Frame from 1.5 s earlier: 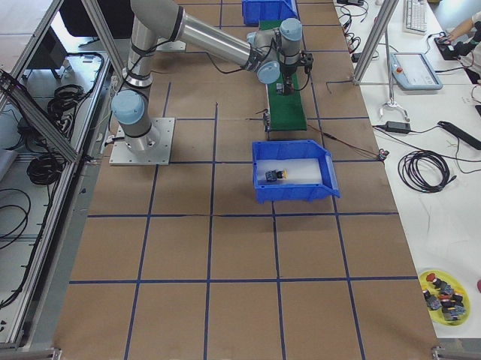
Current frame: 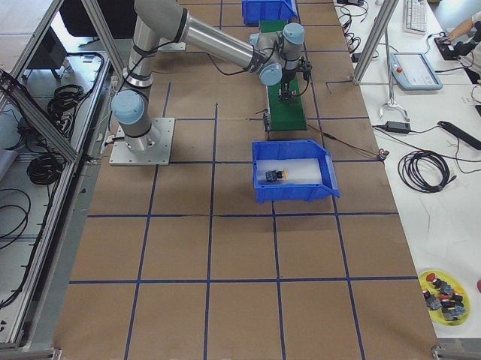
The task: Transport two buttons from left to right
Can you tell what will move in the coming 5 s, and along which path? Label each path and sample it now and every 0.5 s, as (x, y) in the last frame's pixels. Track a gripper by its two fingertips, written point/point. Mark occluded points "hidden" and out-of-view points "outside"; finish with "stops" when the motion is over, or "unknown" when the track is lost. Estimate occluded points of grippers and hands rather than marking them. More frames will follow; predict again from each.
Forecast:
red-capped push button: (288, 94) (294, 85) (301, 111) (308, 141) (310, 160) (307, 167) (303, 170) stops
robot's right gripper: (283, 94)/(282, 100) (289, 85)/(290, 91) (297, 100)/(299, 108) (304, 142)/(308, 151) (304, 159)/(309, 167) (302, 167)/(306, 175) (297, 168)/(300, 176) (297, 169)/(300, 177) (296, 166)/(301, 178) (301, 156)/(308, 174) (301, 125)/(310, 143)

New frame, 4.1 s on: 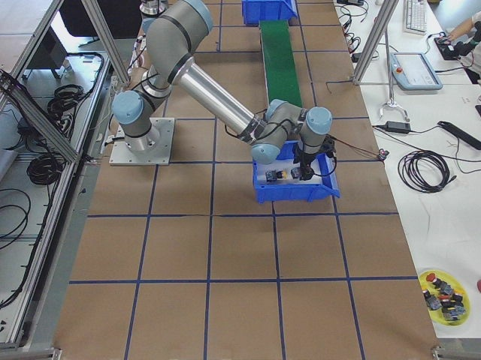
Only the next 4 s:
robot's right gripper: (296, 165)/(301, 179) (301, 154)/(309, 172) (300, 120)/(309, 138) (277, 78)/(288, 94) (267, 50)/(269, 67) (262, 46)/(259, 59) (262, 44)/(258, 58) stops

